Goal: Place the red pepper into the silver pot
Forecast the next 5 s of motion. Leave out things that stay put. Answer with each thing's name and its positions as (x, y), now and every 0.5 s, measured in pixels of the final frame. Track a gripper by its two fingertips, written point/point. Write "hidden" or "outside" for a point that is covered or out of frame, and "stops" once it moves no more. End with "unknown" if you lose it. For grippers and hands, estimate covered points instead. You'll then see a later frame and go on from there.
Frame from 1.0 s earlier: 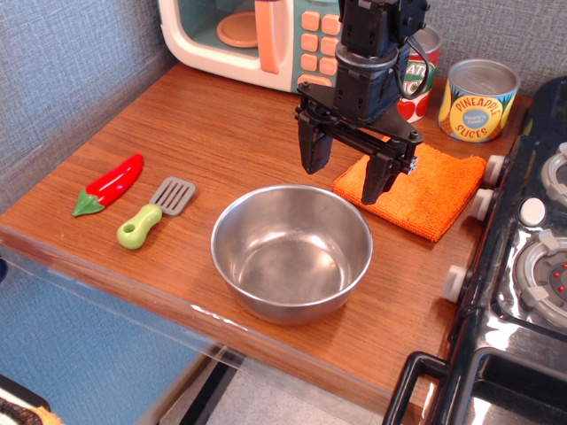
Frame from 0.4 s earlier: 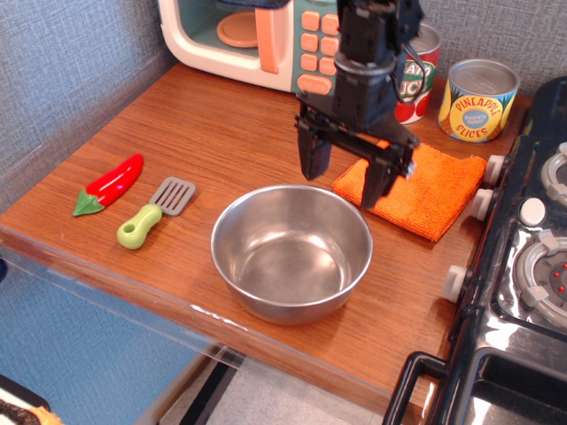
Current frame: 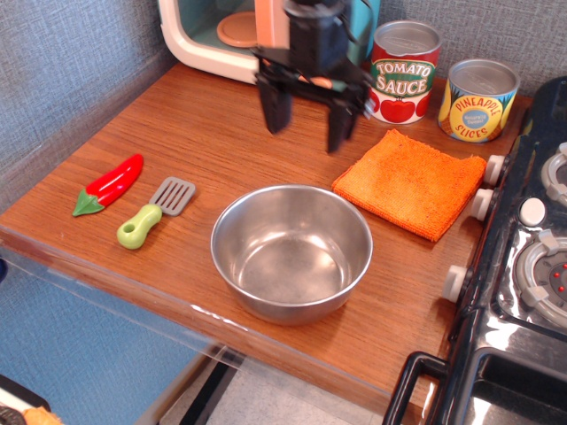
black robot gripper: (276, 130)/(335, 150) (149, 140)/(205, 156) (76, 157)/(127, 176) (79, 166)/(125, 184) (85, 171)/(123, 183) (97, 162)/(121, 171) (117, 149)/(133, 154) (156, 123)/(170, 128) (81, 165)/(112, 177) (55, 194)/(93, 216) (59, 189)/(97, 212)

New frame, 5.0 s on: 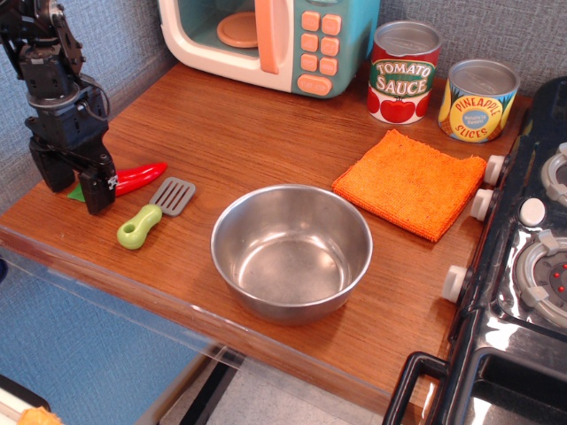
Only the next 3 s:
red chili pepper: (117, 182) (129, 174) (148, 185) (226, 156) (285, 171) (294, 256) (297, 276)
green-handled spatula: (155, 212) (156, 213) (159, 213) (166, 222) (171, 227) stops
black robot gripper: (59, 189)/(97, 212) (80, 192)/(104, 205) (98, 203)/(123, 217) (172, 173)/(190, 189) (221, 184)/(238, 205) (221, 181)/(250, 223) (168, 144)/(208, 179)

